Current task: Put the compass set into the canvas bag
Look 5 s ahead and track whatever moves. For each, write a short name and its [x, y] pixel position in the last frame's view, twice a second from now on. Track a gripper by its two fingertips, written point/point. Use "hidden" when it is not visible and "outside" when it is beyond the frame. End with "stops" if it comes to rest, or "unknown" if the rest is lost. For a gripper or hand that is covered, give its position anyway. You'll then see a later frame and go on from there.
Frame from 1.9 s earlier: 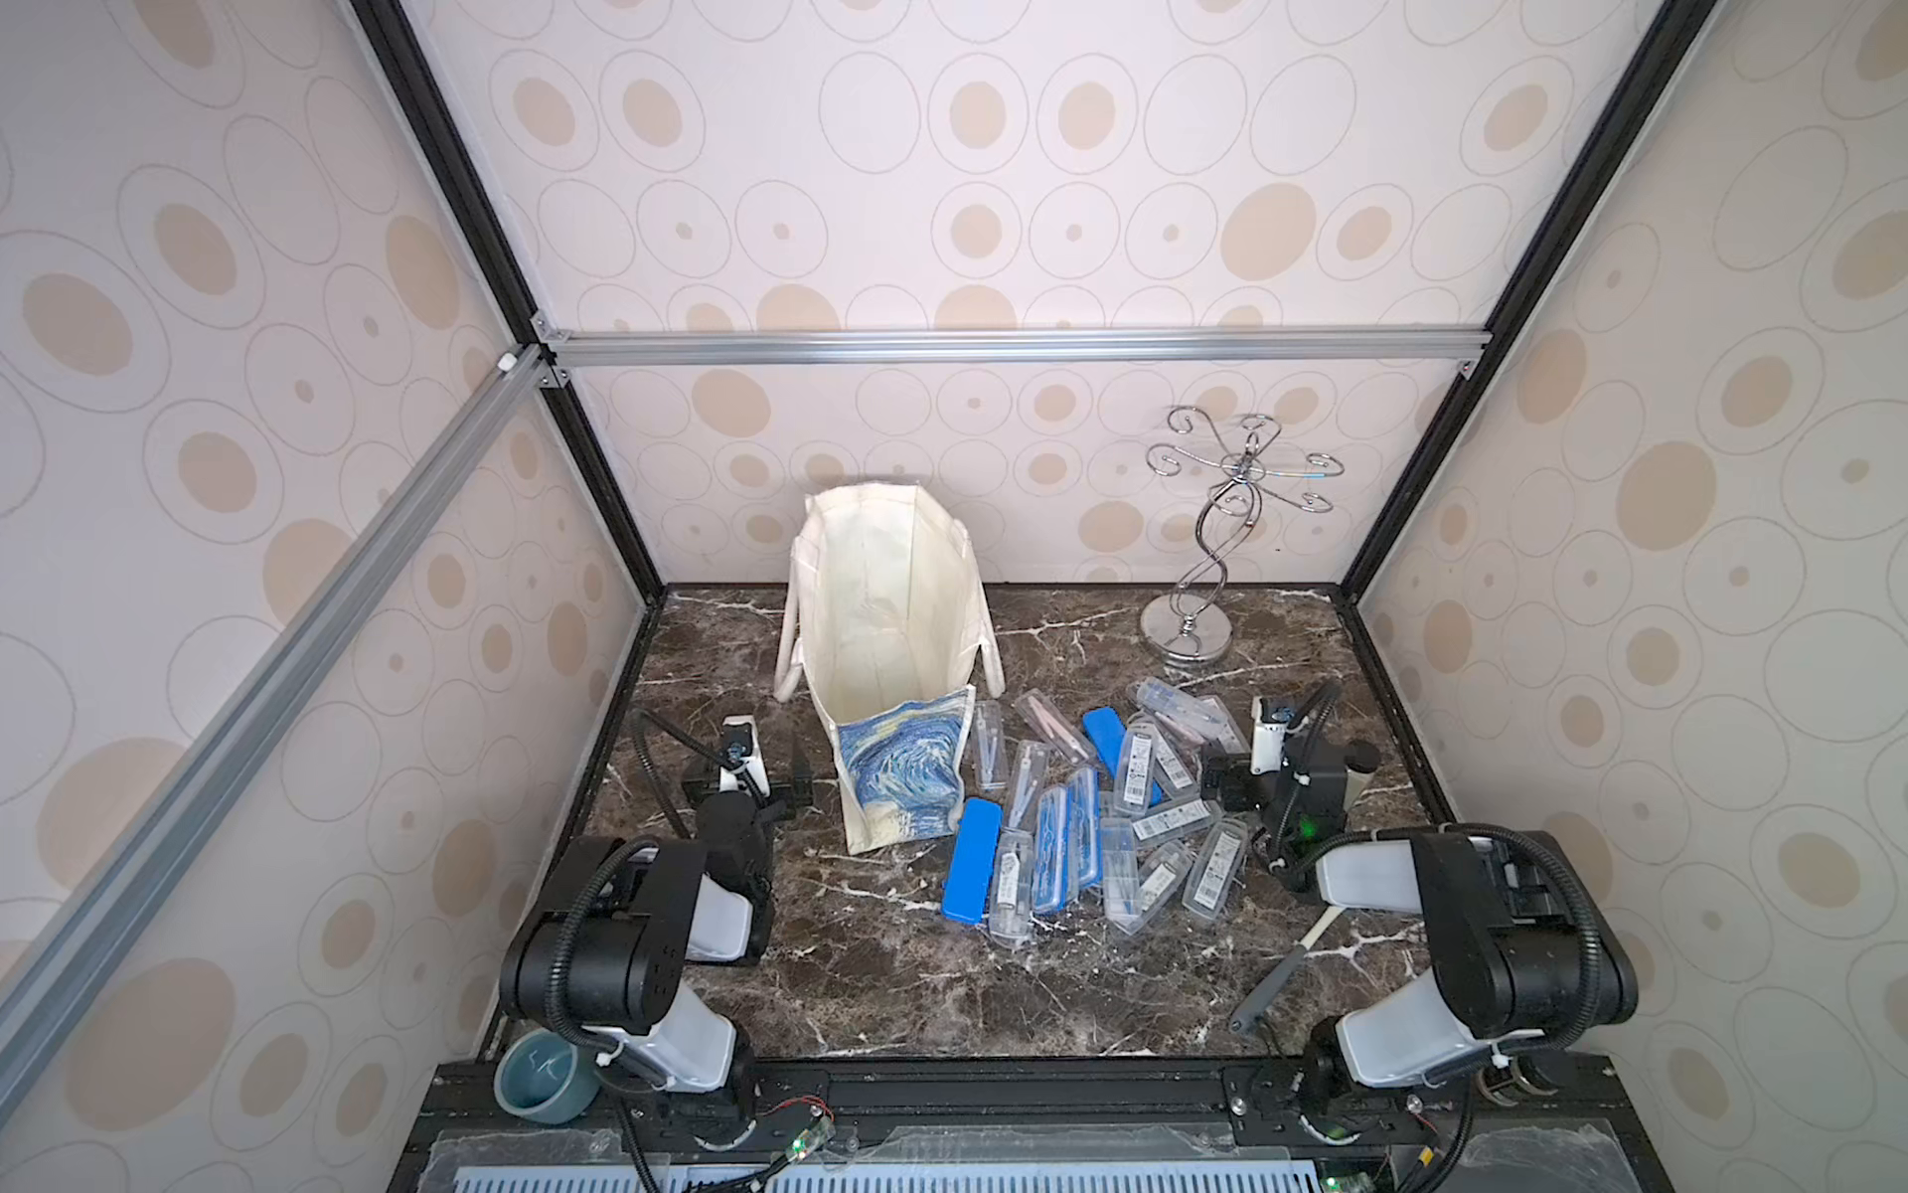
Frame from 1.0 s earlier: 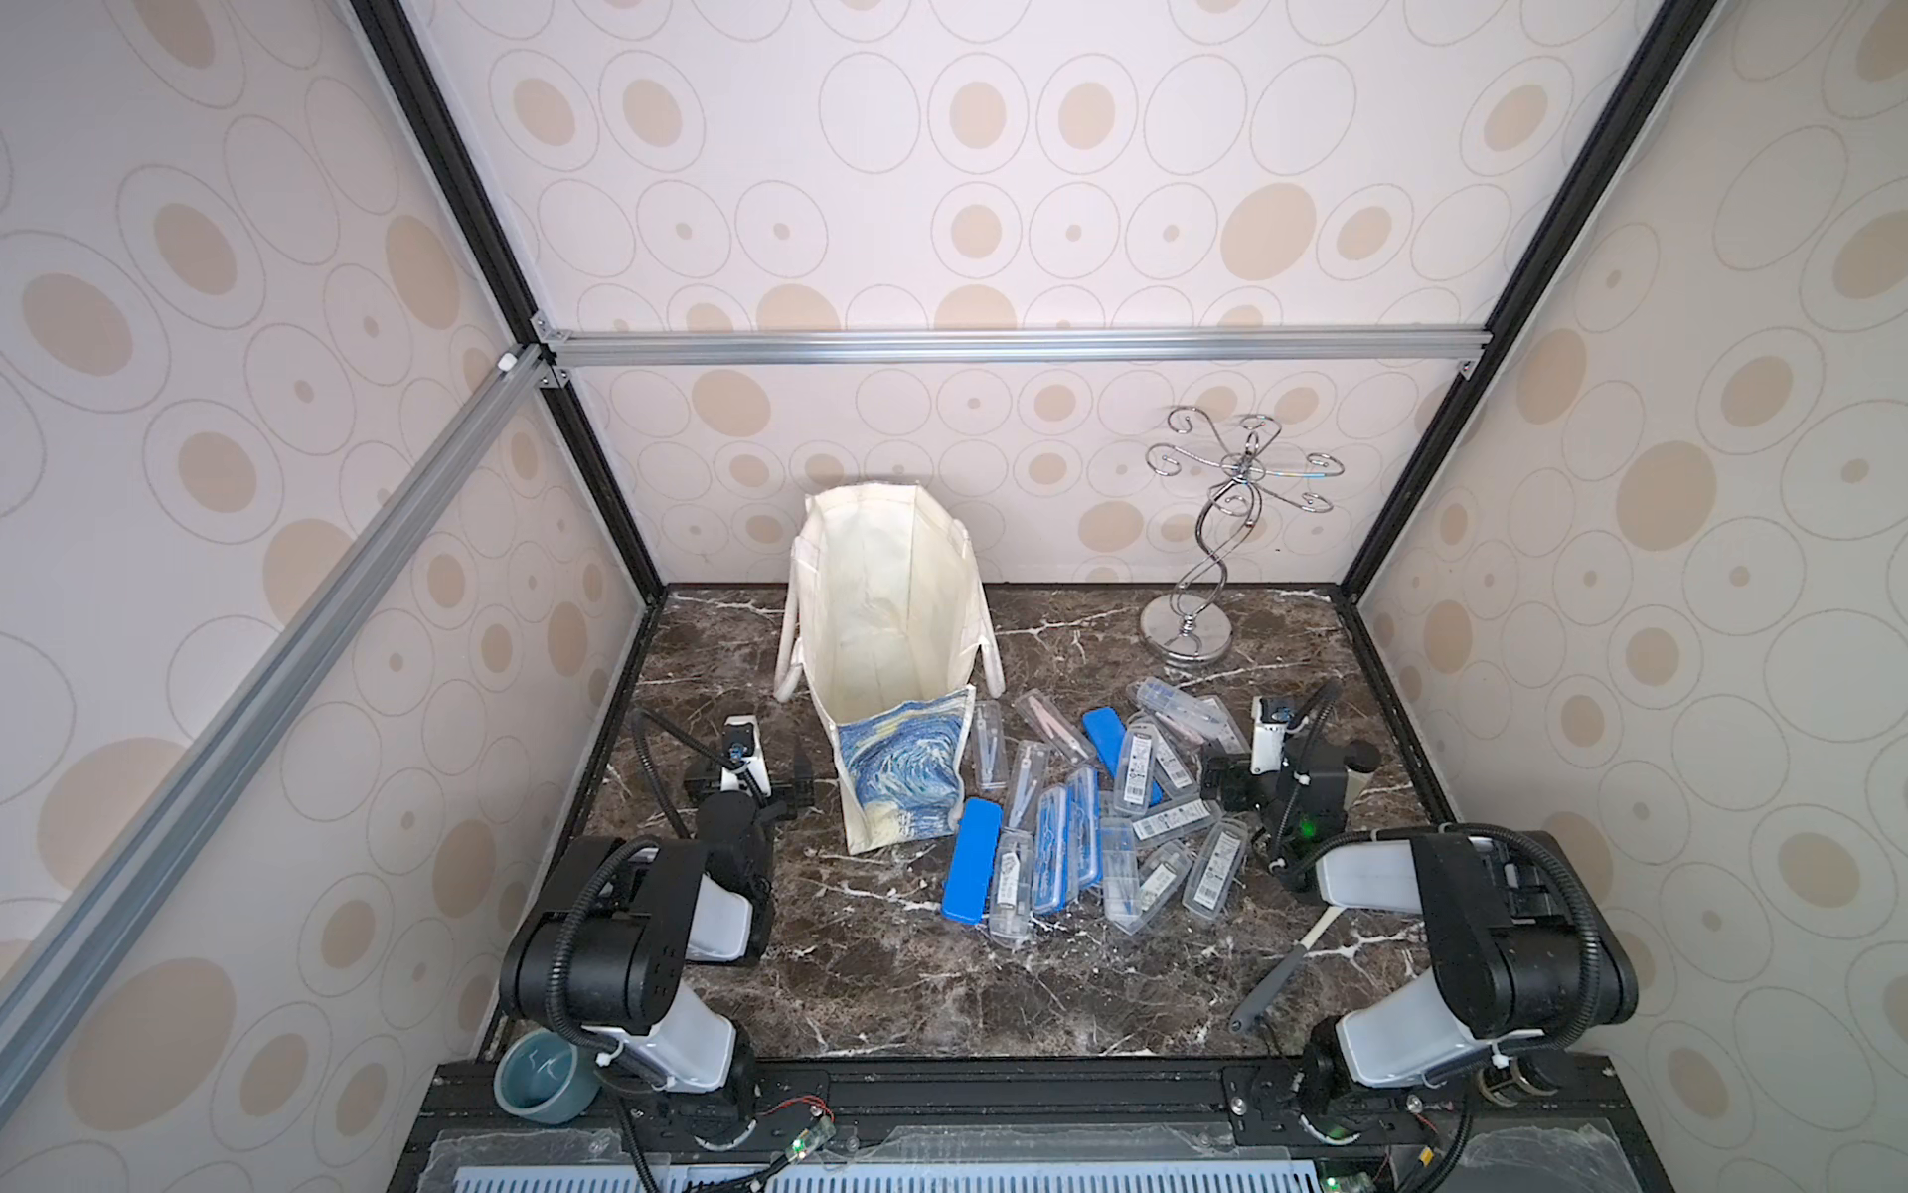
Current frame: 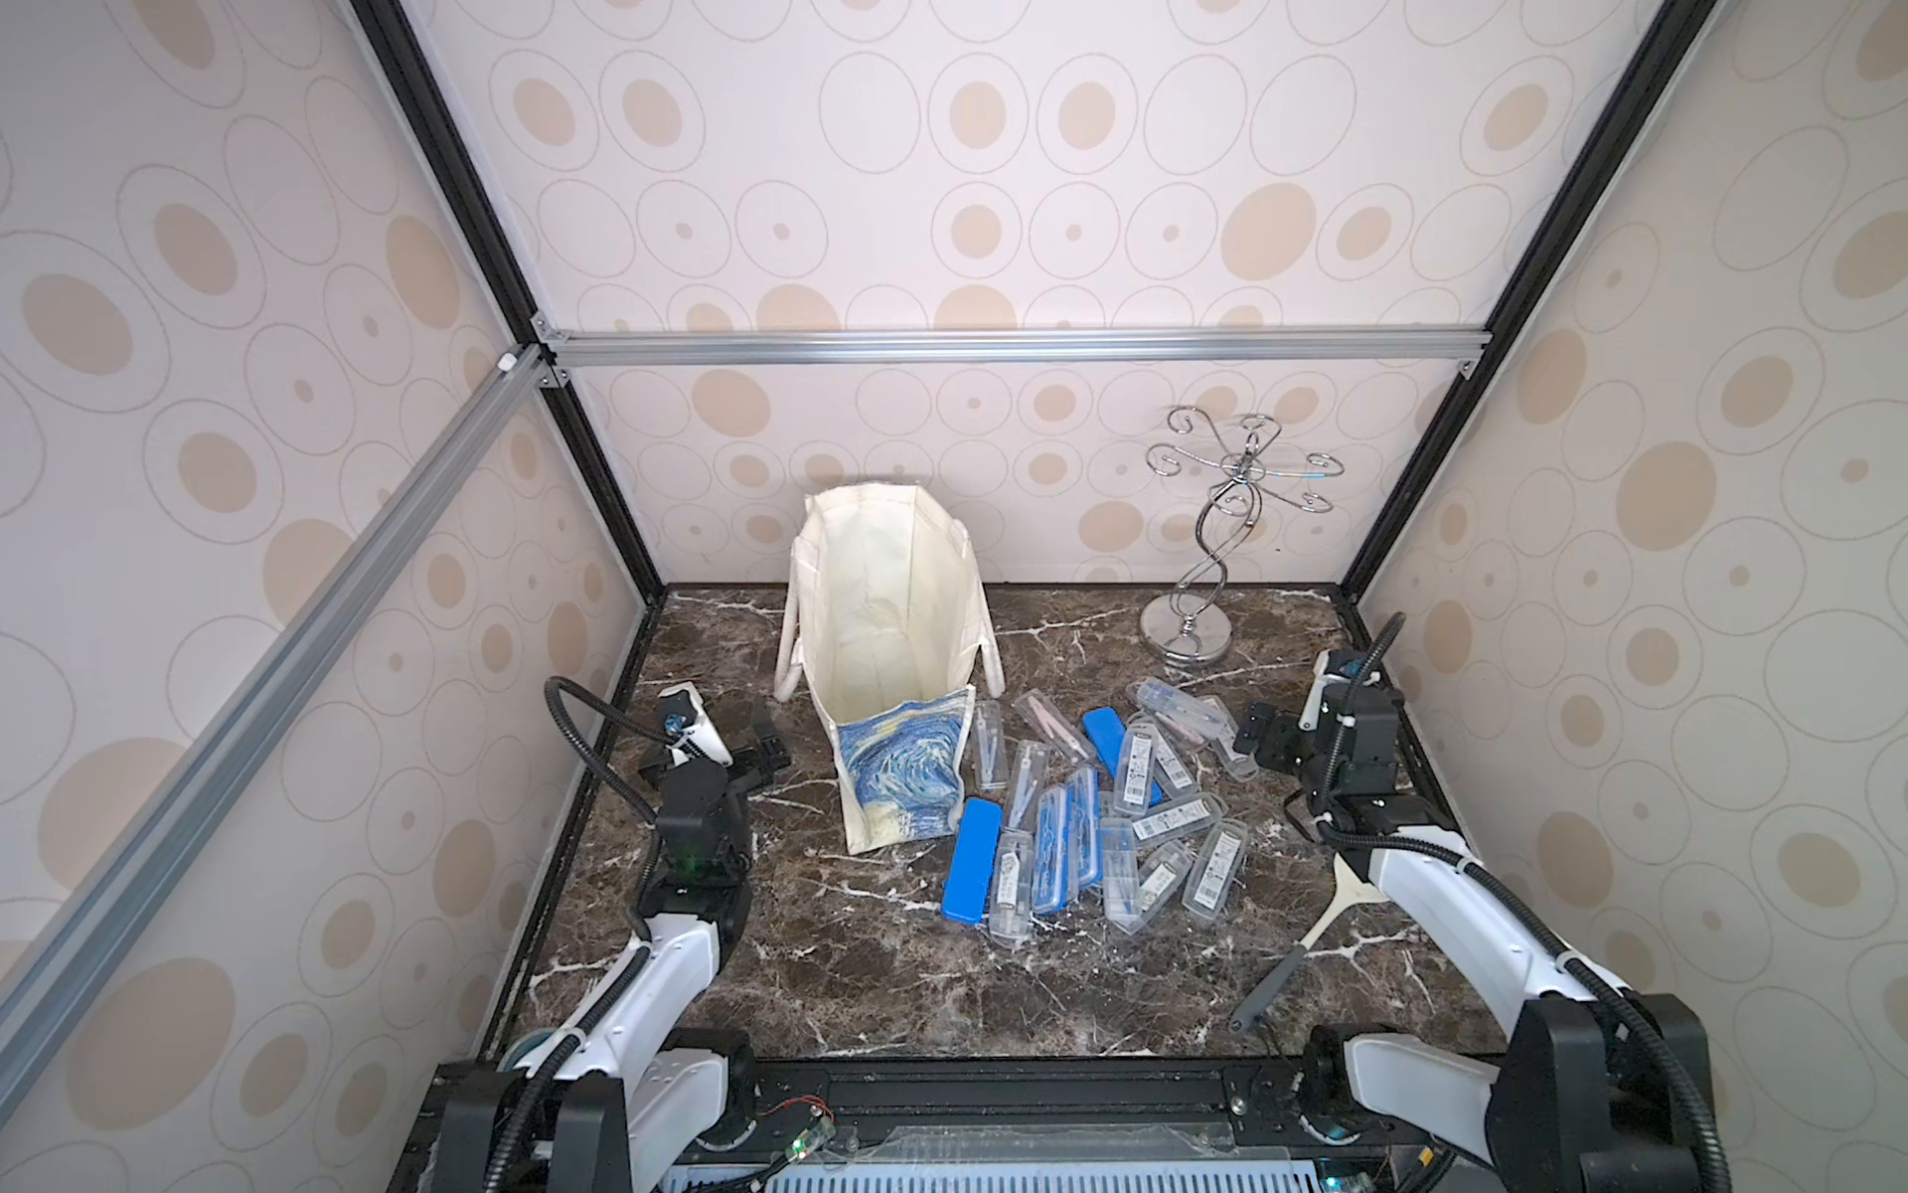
clear compass case with white label: [1136, 767] [1136, 767] [1136, 767] [1136, 772] [1134, 775] [1135, 775] [1136, 774] [1138, 772] [1139, 739] [1139, 707] [1145, 701]
robot's left gripper: [682, 725]/[757, 698] [778, 805]/[842, 786] [869, 848]/[935, 854] [930, 846]/[997, 867] [882, 798]/[952, 800] [856, 771]/[926, 767] [893, 779]/[960, 792] [971, 795]/[1033, 826] [1042, 778]/[1100, 812] [1098, 756]/[1138, 777] [1137, 729]/[1161, 739]
robot's right gripper: [1248, 706]/[1321, 724] [1199, 774]/[1263, 790] [1128, 780]/[1185, 784] [1114, 772]/[1171, 777] [1109, 763]/[1165, 768] [1104, 761]/[1156, 764] [1112, 760]/[1147, 763] [1115, 760]/[1144, 763] [1113, 712]/[1142, 717] [1117, 689]/[1146, 694] [1128, 686]/[1157, 692]

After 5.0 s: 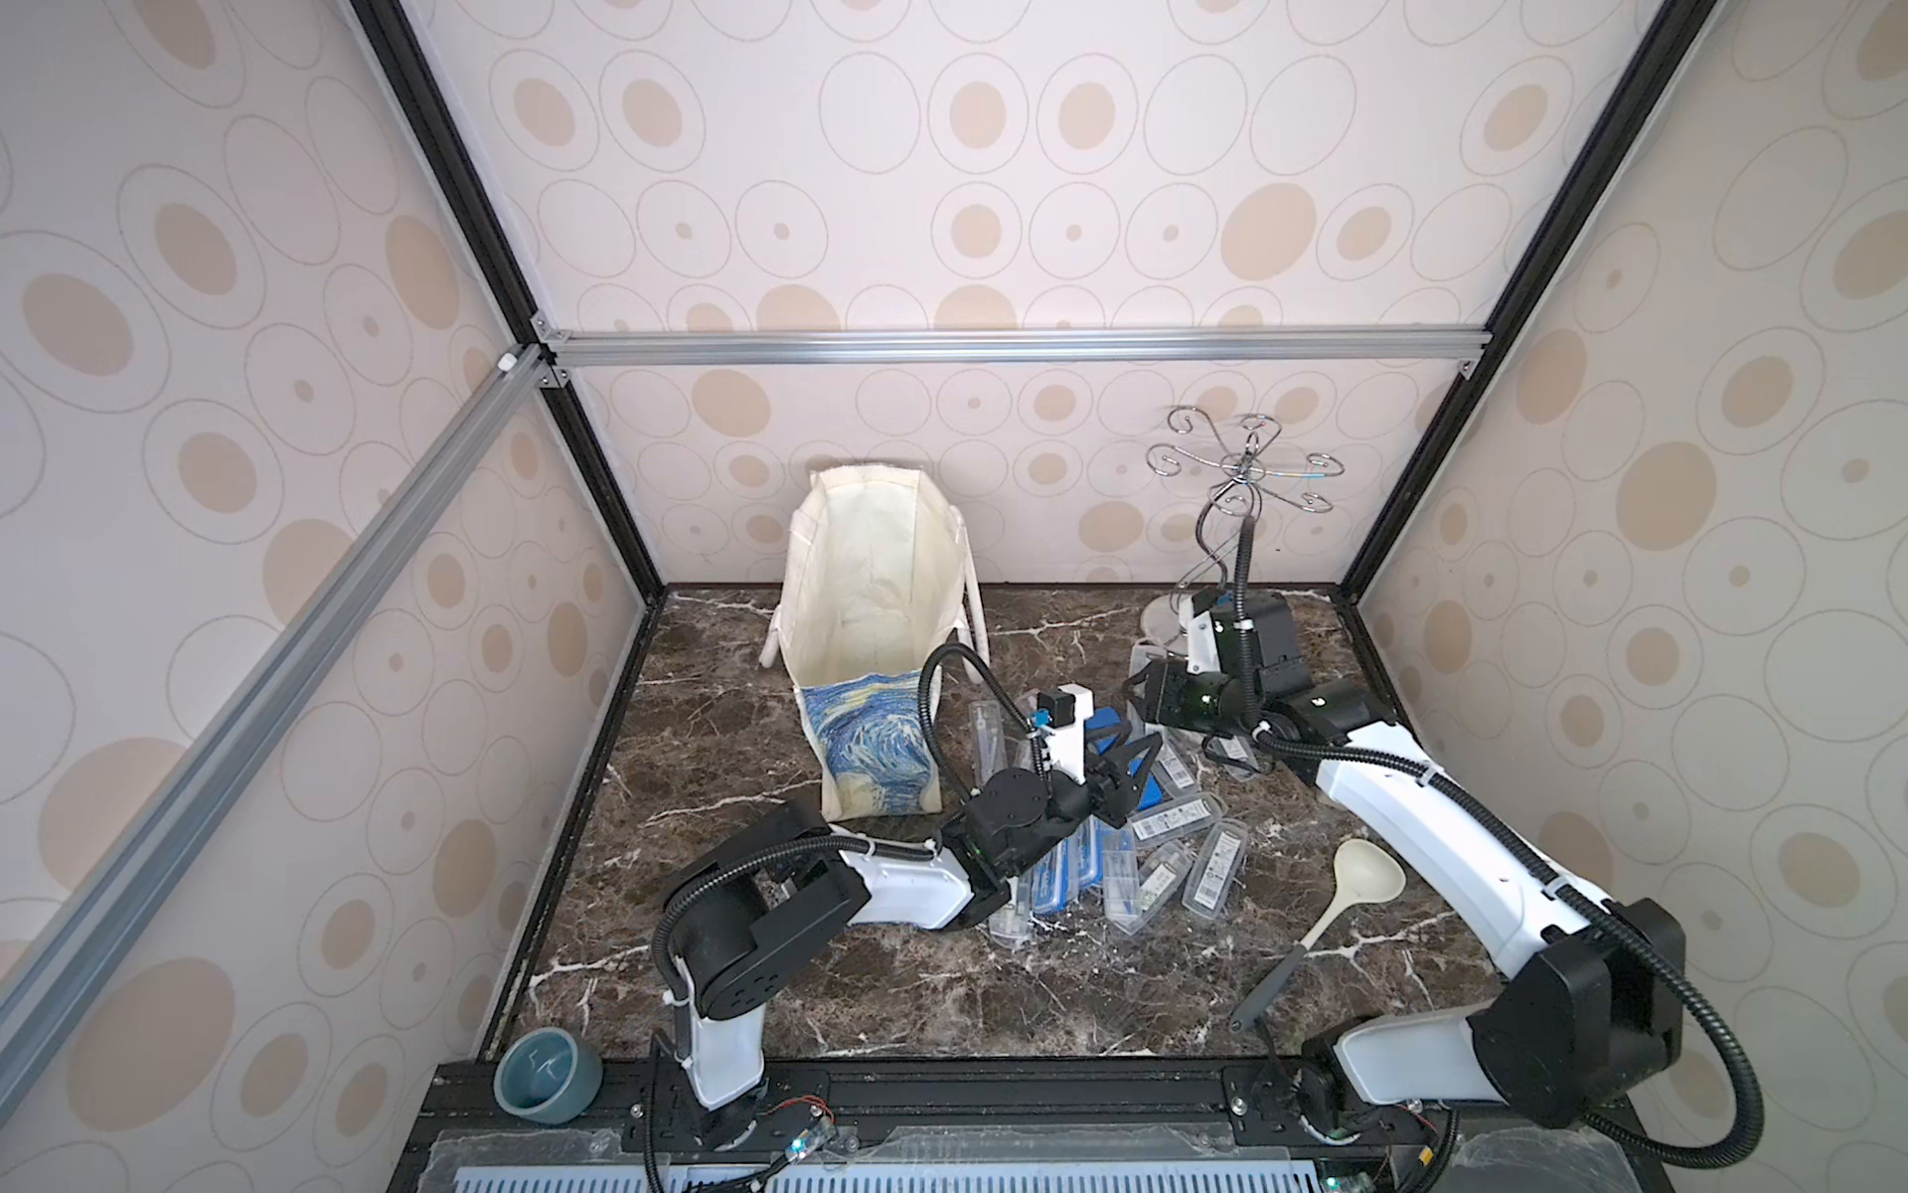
clear compass case with white label: [1145, 701] [1147, 699] [1148, 696] [1148, 686] [1148, 683] [1158, 644] [1075, 564] hidden hidden hidden hidden
robot's left gripper: [1136, 731]/[1159, 741] [1122, 741]/[1158, 755] [1132, 727]/[1165, 739] [1147, 725]/[1158, 729] [1146, 720]/[1154, 723] [1137, 711]/[1147, 713] [1081, 598]/[1093, 598] [905, 505]/[918, 502] [900, 607]/[910, 606] [876, 665]/[890, 665] [860, 618]/[909, 613]
robot's right gripper: [1127, 686]/[1156, 692] [1131, 680]/[1159, 686] [1131, 679]/[1158, 684] [1132, 675]/[1159, 680] [1133, 669]/[1160, 674] [1179, 648]/[1246, 662] [1236, 657]/[1311, 677] [1203, 696]/[1277, 712] [1201, 710]/[1275, 725] [1201, 715]/[1274, 730] [1192, 724]/[1263, 738]

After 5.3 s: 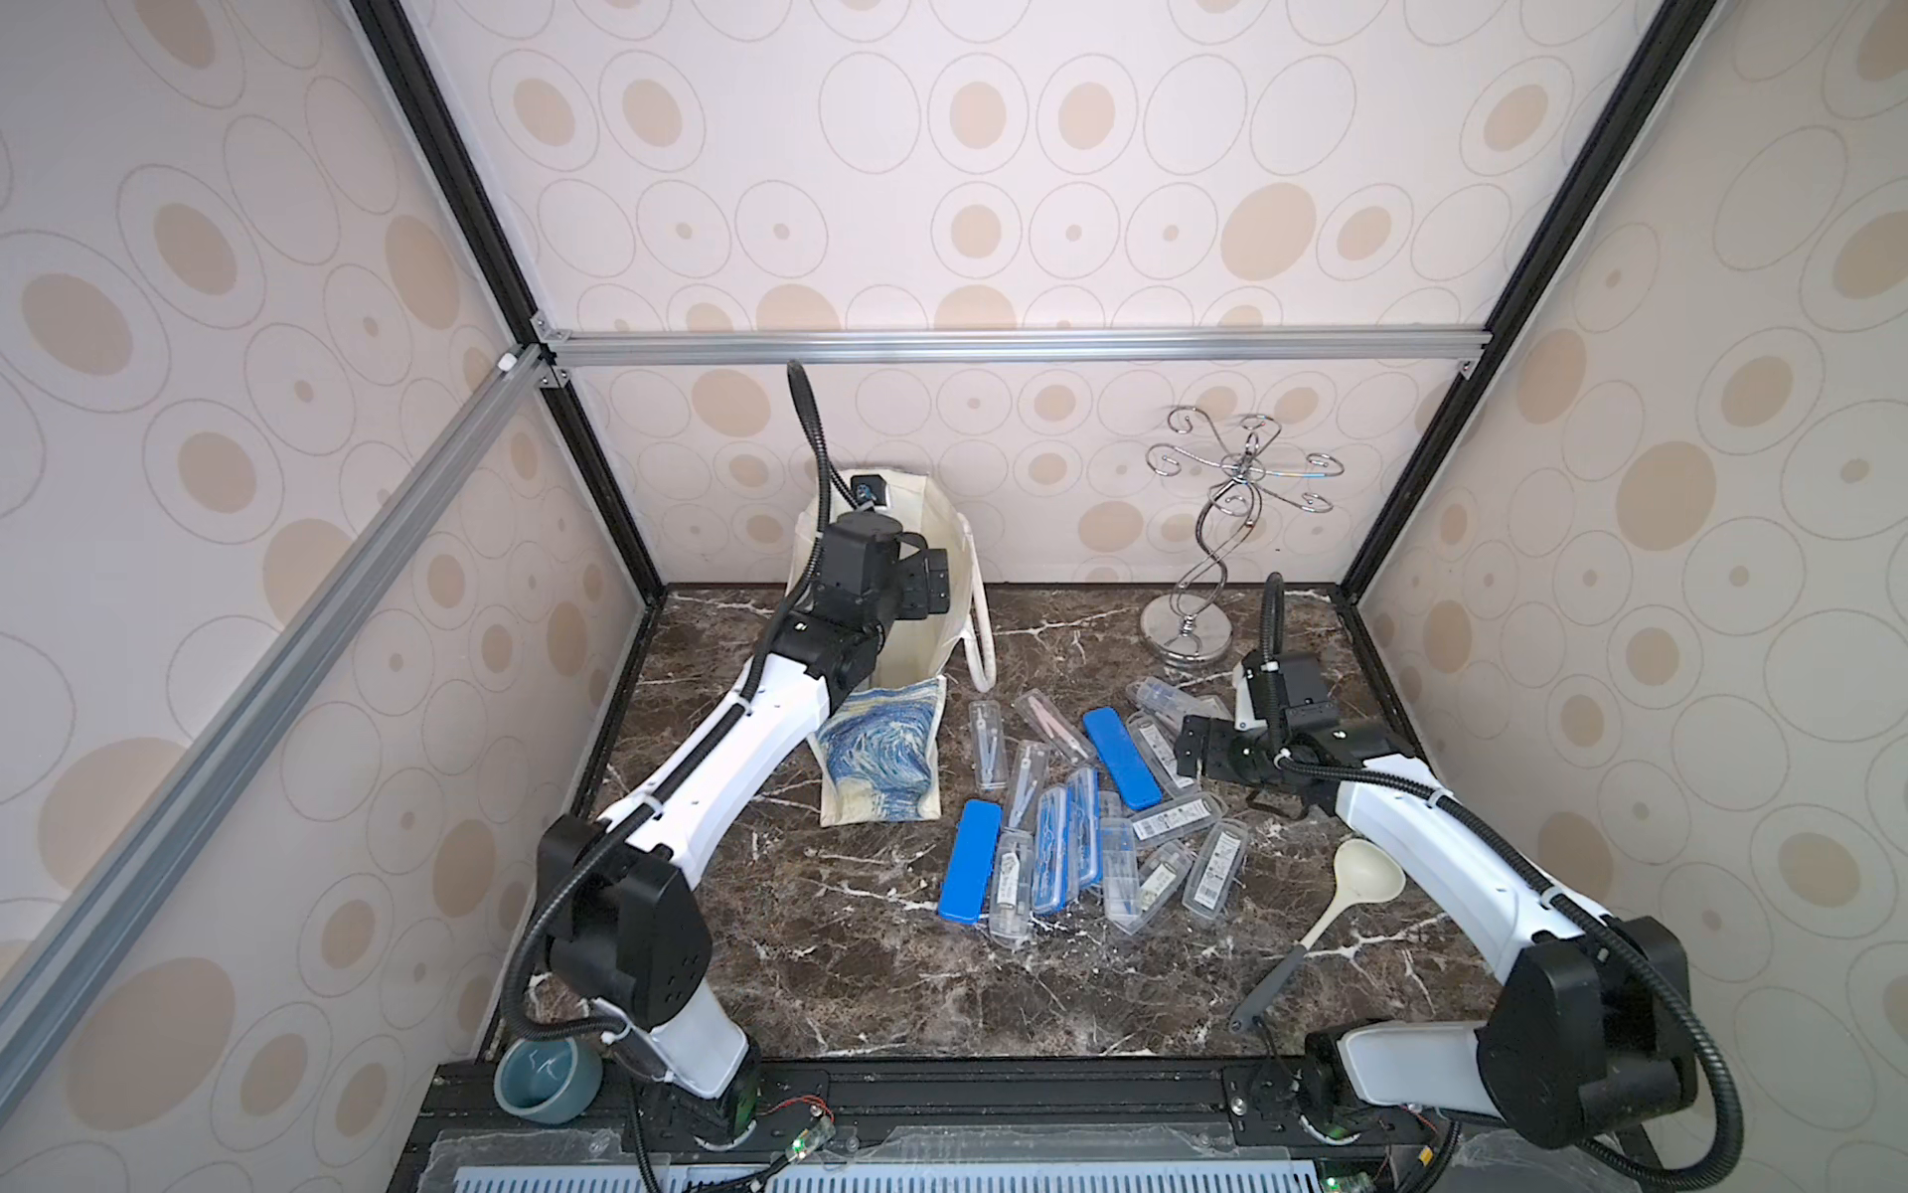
clear compass case with white label: [1166, 758] [1166, 758] [1166, 758] [1166, 758] [1163, 756] [1160, 755] [1155, 742] [1148, 676] [1151, 668] stops
robot's left gripper: [860, 562]/[937, 557] [975, 575]/[1055, 601] [1082, 721]/[1152, 756] [1082, 730]/[1151, 757] [1077, 737]/[1146, 764] [1073, 743]/[1141, 769] [1069, 744]/[1138, 769] [1071, 739]/[1140, 761] [1110, 716]/[1169, 730] [1122, 692]/[1165, 701] [1137, 693]/[1161, 698]
robot's right gripper: [1180, 746]/[1250, 758] [1177, 755]/[1244, 765] [1170, 784]/[1217, 788] [1152, 770]/[1195, 772] [1147, 757]/[1184, 758] [1138, 753]/[1168, 752] [1131, 745]/[1160, 746] [1130, 664]/[1158, 669] stops

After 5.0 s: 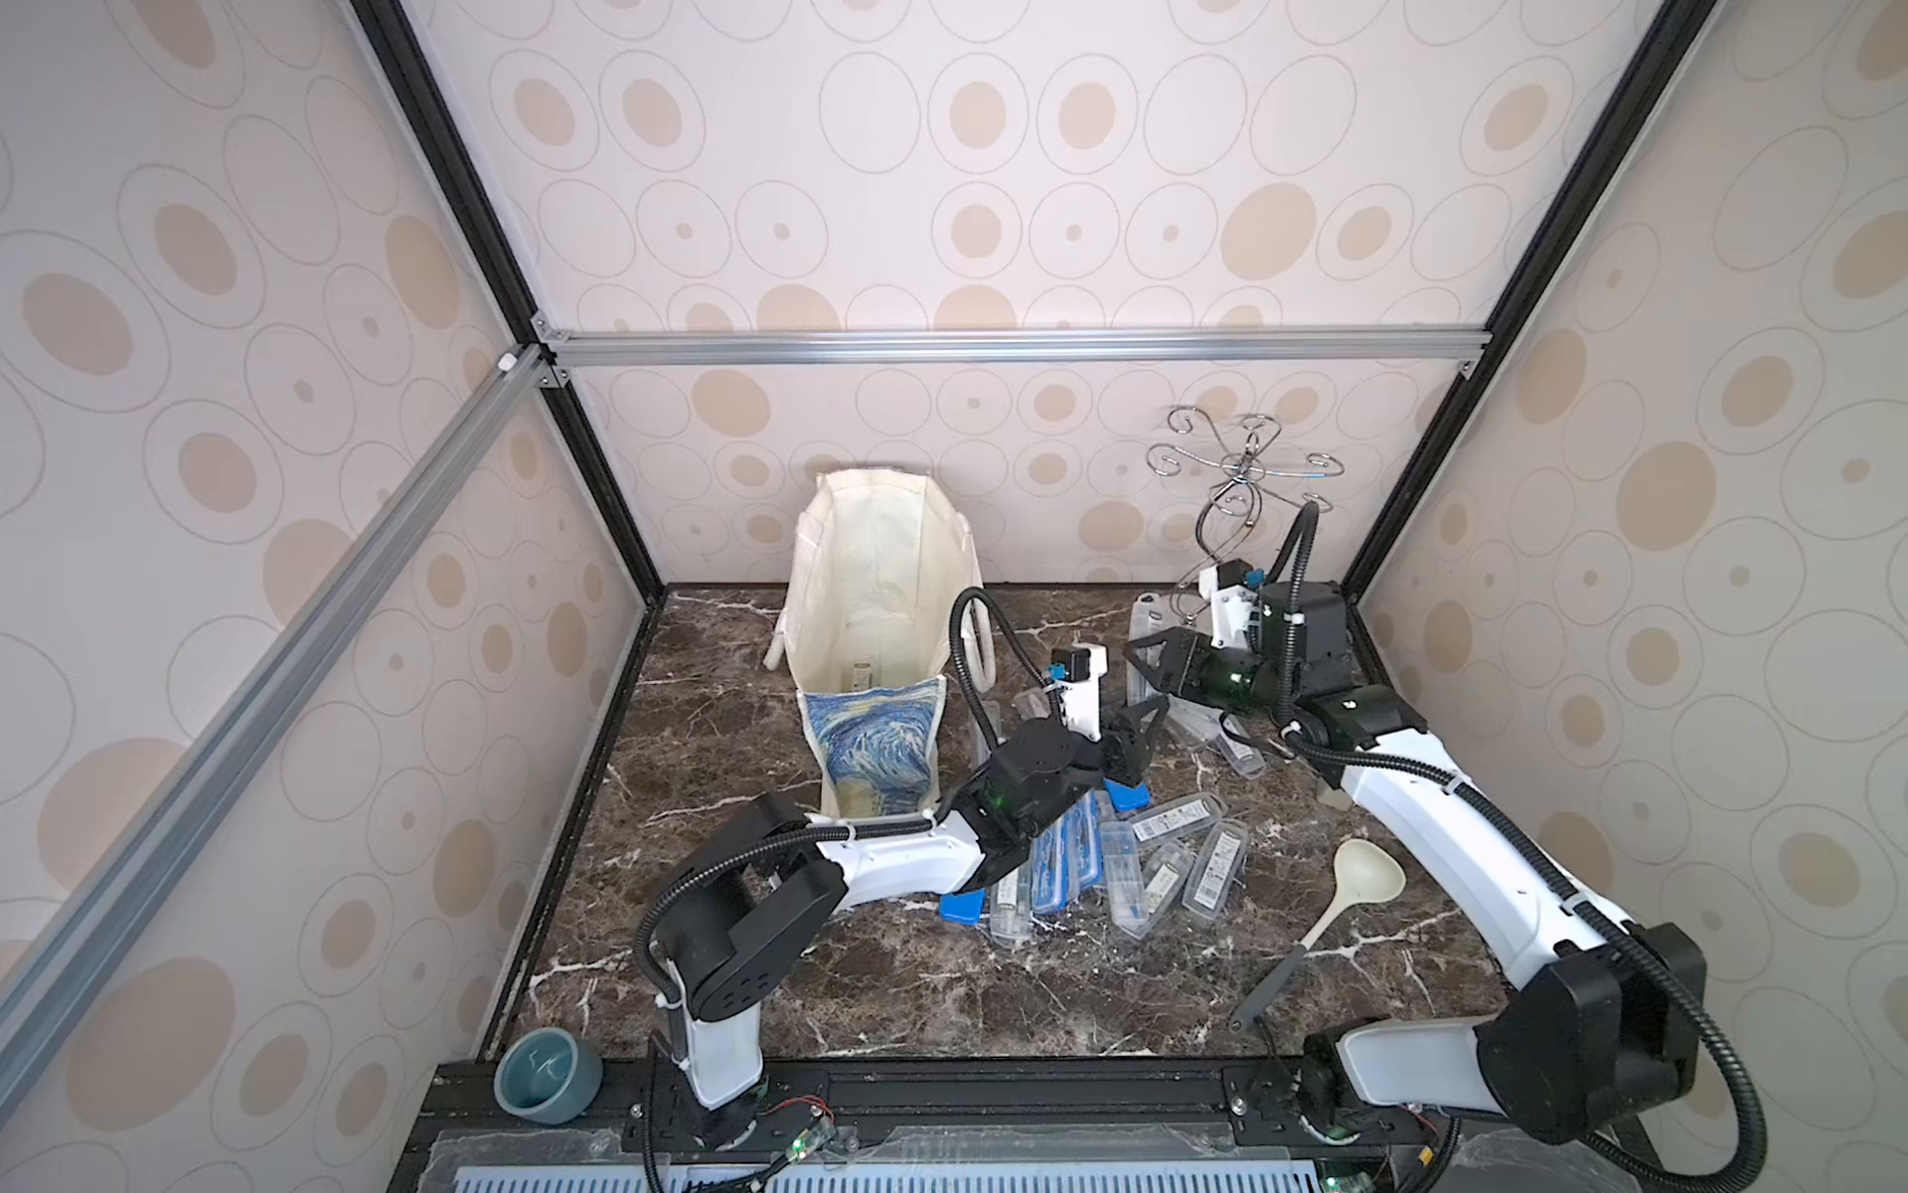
clear compass case with white label: [1148, 659] [1148, 653] [1151, 653] [1135, 631] [1052, 558] [948, 519] hidden hidden hidden hidden hidden
robot's left gripper: [1137, 693]/[1161, 698] [1134, 687]/[1145, 688] [1134, 688]/[1144, 690] [1119, 683]/[1130, 684] [1064, 580]/[1077, 581] [885, 563]/[898, 560] [883, 614]/[895, 614] [873, 646]/[888, 646] [870, 649]/[898, 647] [843, 608]/[913, 600] [832, 568]/[914, 564]
robot's right gripper: [1129, 650]/[1151, 657] [1128, 641]/[1150, 648] [1117, 641]/[1159, 656] [1187, 626]/[1244, 645] [1230, 672]/[1299, 697] [1217, 701]/[1286, 724] [1212, 713]/[1280, 734] [1210, 723]/[1279, 743] [1209, 725]/[1278, 746] [1205, 728]/[1274, 749] [1193, 750]/[1260, 768]

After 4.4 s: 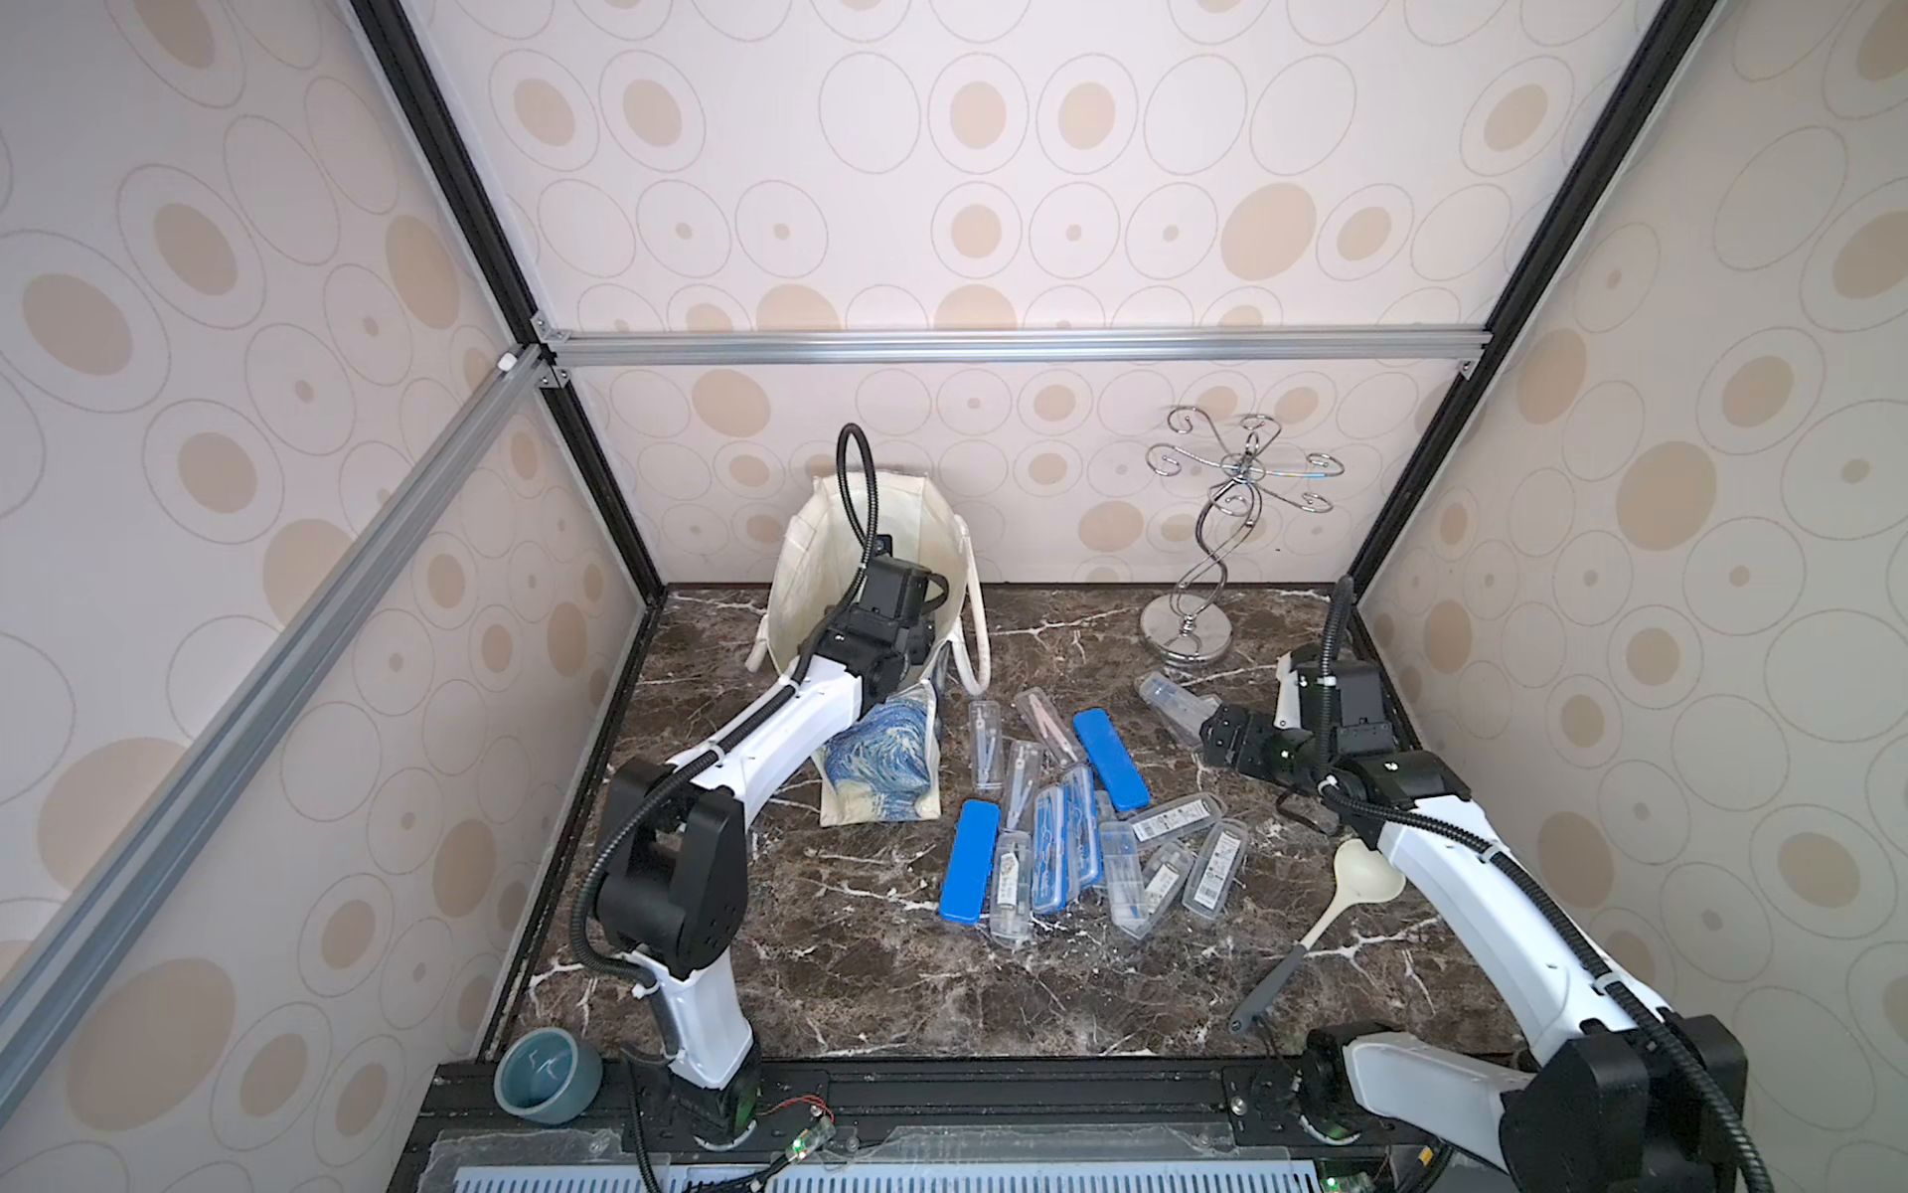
clear compass case with white label: [1216, 868] [1216, 868] [1216, 868] [1216, 868] [1217, 868] [1219, 868] [1214, 847] [1202, 790] [1196, 753] [1195, 742] [1194, 736]
robot's left gripper: [851, 623]/[911, 618] [828, 567]/[909, 559] [962, 623]/[1041, 646] [1057, 724]/[1130, 760] [1049, 766]/[1119, 794] [1061, 769]/[1129, 794] [1081, 782]/[1143, 812] [1105, 784]/[1159, 819] [1166, 761]/[1208, 787] [1190, 762]/[1209, 774] [1190, 753]/[1198, 758]
robot's right gripper: [1206, 727]/[1275, 748] [1196, 740]/[1263, 759] [1195, 777]/[1258, 794] [1210, 840]/[1262, 857] [1199, 846]/[1243, 862] [1203, 837]/[1235, 849] [1200, 815]/[1230, 827] [1188, 745]/[1213, 754] [1189, 700]/[1213, 707] [1191, 687]/[1215, 694] [1192, 678]/[1217, 685]

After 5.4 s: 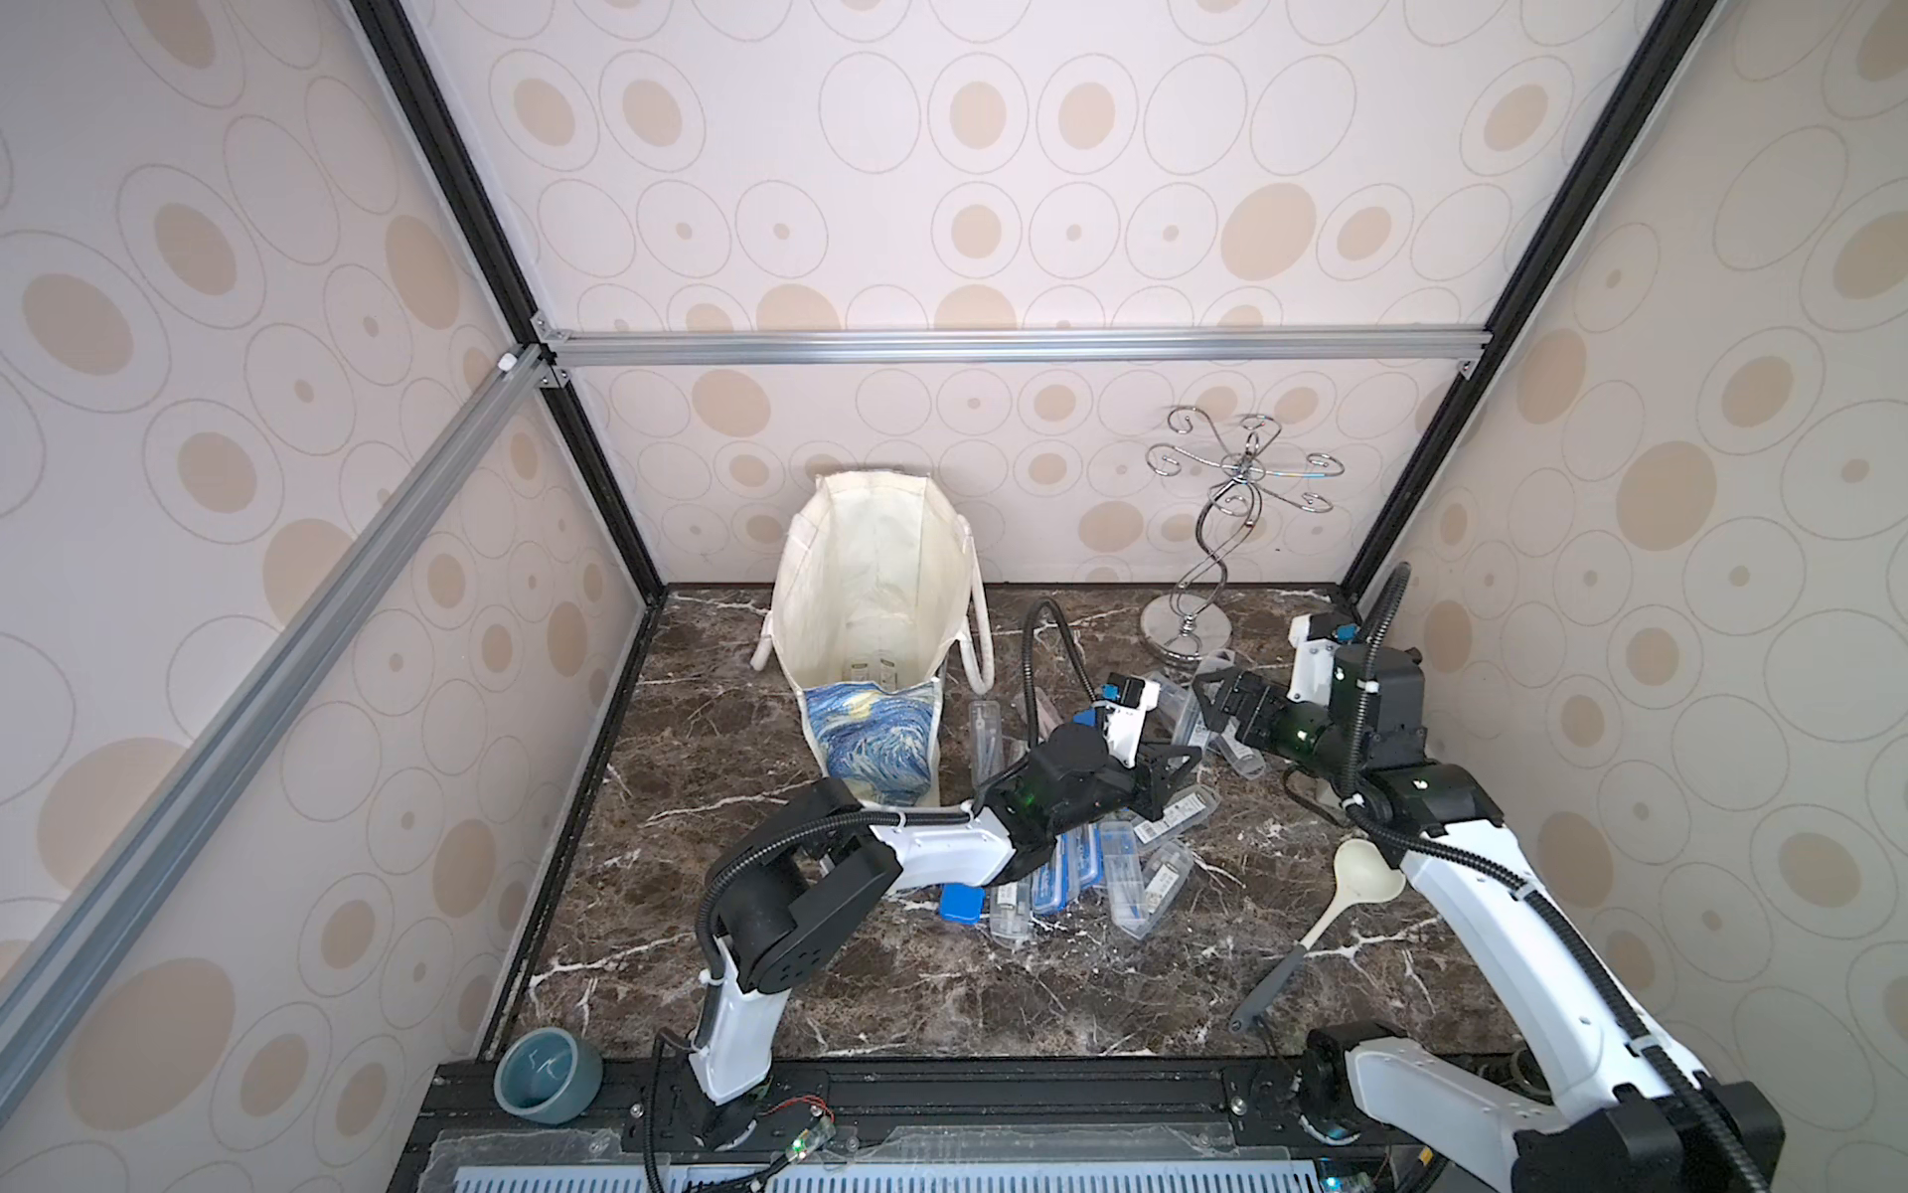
clear compass case with white label: [1192, 731] [1168, 651] [1060, 542] hidden hidden hidden hidden [903, 665] hidden hidden [903, 665]
robot's left gripper: [1186, 746]/[1195, 749] [1158, 689]/[1169, 692] [1056, 569]/[1069, 570] [890, 547]/[903, 545] [869, 606]/[881, 606] [872, 648]/[886, 649] [856, 642]/[905, 644] [841, 565]/[919, 562] [979, 584]/[1058, 611] [1091, 700]/[1158, 739] [1079, 738]/[1144, 771]
robot's right gripper: [1199, 680]/[1259, 700] [1272, 702]/[1342, 736] [1247, 737]/[1315, 769] [1242, 745]/[1310, 776] [1240, 746]/[1309, 776] [1237, 749]/[1306, 779] [1235, 750]/[1304, 779] [1220, 760]/[1287, 787] [1196, 768]/[1258, 788] [1198, 794]/[1257, 813] [1182, 719]/[1238, 718]

